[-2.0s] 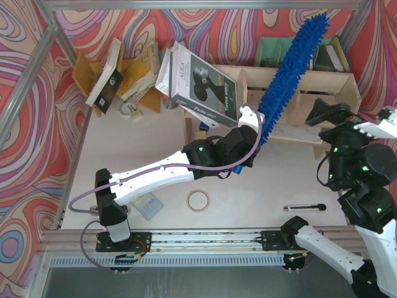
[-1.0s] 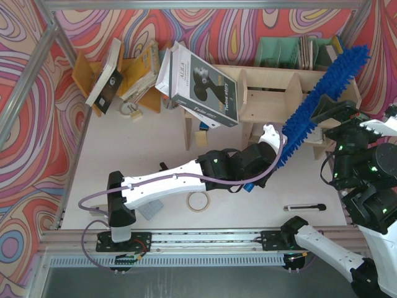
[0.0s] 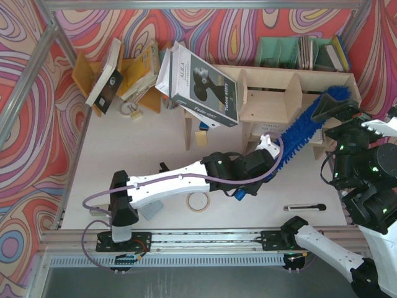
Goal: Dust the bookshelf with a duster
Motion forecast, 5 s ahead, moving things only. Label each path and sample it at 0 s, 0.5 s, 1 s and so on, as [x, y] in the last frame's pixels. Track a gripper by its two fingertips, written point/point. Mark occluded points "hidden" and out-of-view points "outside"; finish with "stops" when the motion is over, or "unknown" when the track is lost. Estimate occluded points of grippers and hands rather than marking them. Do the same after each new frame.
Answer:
blue microfiber duster: [294, 139] [294, 141] [301, 134] [304, 129] [295, 140] [291, 148] [290, 143] [286, 138] [292, 130] [295, 137] [292, 138]
robot's left gripper: [254, 182]/[259, 187] [259, 182]/[264, 186] [262, 175]/[267, 179] [261, 177]/[266, 181] [256, 181]/[261, 185] [246, 188]/[251, 193] [258, 174]/[264, 178] [250, 176]/[256, 180] [247, 177]/[253, 181] [257, 181]/[262, 185] [256, 182]/[262, 187]

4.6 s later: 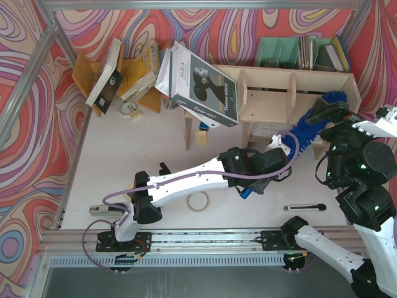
blue microfiber duster: [295, 140] [291, 137] [287, 134] [295, 140] [294, 146] [294, 138] [294, 129] [297, 121] [294, 138] [286, 157] [277, 157]
robot's left gripper: [256, 182]/[261, 186] [257, 183]/[262, 188] [249, 176]/[255, 180] [255, 182]/[260, 187] [252, 186]/[257, 191] [251, 177]/[256, 181] [252, 176]/[258, 181] [248, 172]/[254, 176] [255, 178]/[260, 184] [235, 192]/[240, 198] [228, 190]/[232, 195]
robot's right gripper: [320, 99]/[347, 113] [321, 99]/[347, 113] [321, 99]/[348, 113] [321, 99]/[348, 113] [321, 99]/[348, 113] [321, 99]/[348, 114] [321, 101]/[348, 115] [323, 101]/[350, 115] [332, 97]/[359, 113] [328, 97]/[355, 112] [327, 96]/[354, 111]

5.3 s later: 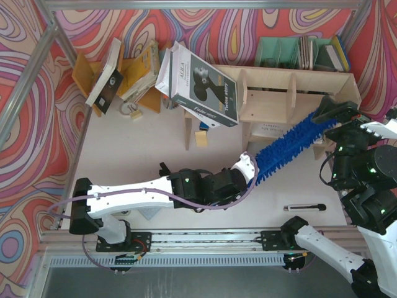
blue microfiber duster: [272, 157] [267, 166] [261, 159] [250, 153] [266, 151] [278, 154] [274, 161] [273, 163] [274, 161] [275, 158] [274, 151]
robot's left gripper: [229, 190]/[234, 196] [218, 197]/[221, 203] [220, 191]/[224, 196] [219, 184]/[224, 188] [233, 183]/[238, 187] [244, 187]/[248, 191] [232, 194]/[236, 199] [239, 186]/[243, 190] [233, 195]/[236, 200] [237, 184]/[241, 188] [241, 181]/[246, 186]
robot's right gripper: [327, 97]/[354, 111] [323, 97]/[351, 112] [322, 97]/[349, 111] [319, 98]/[346, 112] [317, 99]/[343, 113] [317, 99]/[344, 113] [315, 100]/[342, 114] [315, 100]/[341, 114] [314, 100]/[340, 114] [306, 102]/[332, 115] [294, 111]/[320, 122]

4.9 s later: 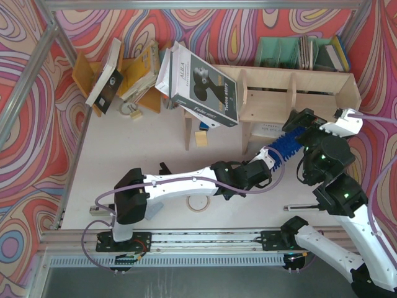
blue microfiber duster: [277, 151] [256, 147] [244, 146] [266, 147] [282, 152] [276, 160] [268, 151] [261, 146] [251, 144] [258, 151] [257, 155]
robot's left gripper: [241, 181]/[246, 186] [224, 180]/[229, 184] [210, 182]/[216, 186] [232, 180]/[237, 184] [247, 182]/[251, 186] [239, 190]/[242, 194] [235, 180]/[239, 184] [228, 179]/[233, 183] [221, 178]/[226, 182] [239, 185]/[243, 190] [221, 186]/[226, 190]

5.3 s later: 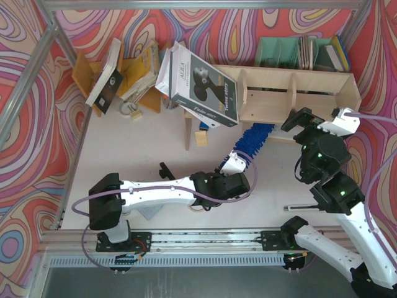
blue microfiber duster: [244, 153] [245, 151] [246, 150] [250, 151] [252, 150] [251, 151] [249, 147] [258, 139] [258, 138] [257, 138] [250, 146]
robot's left gripper: [218, 185]/[224, 188] [221, 186]/[226, 189] [221, 183]/[226, 186] [220, 189]/[225, 193] [223, 182]/[228, 186] [221, 187]/[226, 191] [218, 184]/[224, 187] [237, 176]/[243, 178] [234, 180]/[240, 182] [241, 178]/[247, 180] [227, 186]/[233, 189]

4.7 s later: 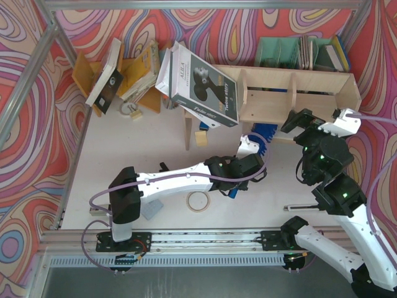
blue microfiber duster: [258, 139] [243, 152] [228, 159] [220, 165] [202, 174] [177, 159] [181, 153] [186, 152] [188, 150] [189, 148] [190, 146]
robot's left gripper: [239, 179]/[245, 181] [217, 189]/[222, 192] [198, 194]/[203, 198] [182, 206]/[187, 210] [168, 214]/[173, 217] [157, 206]/[163, 208] [171, 198]/[177, 199] [173, 201]/[179, 202] [174, 203]/[180, 204] [173, 200]/[179, 201] [173, 198]/[179, 198]

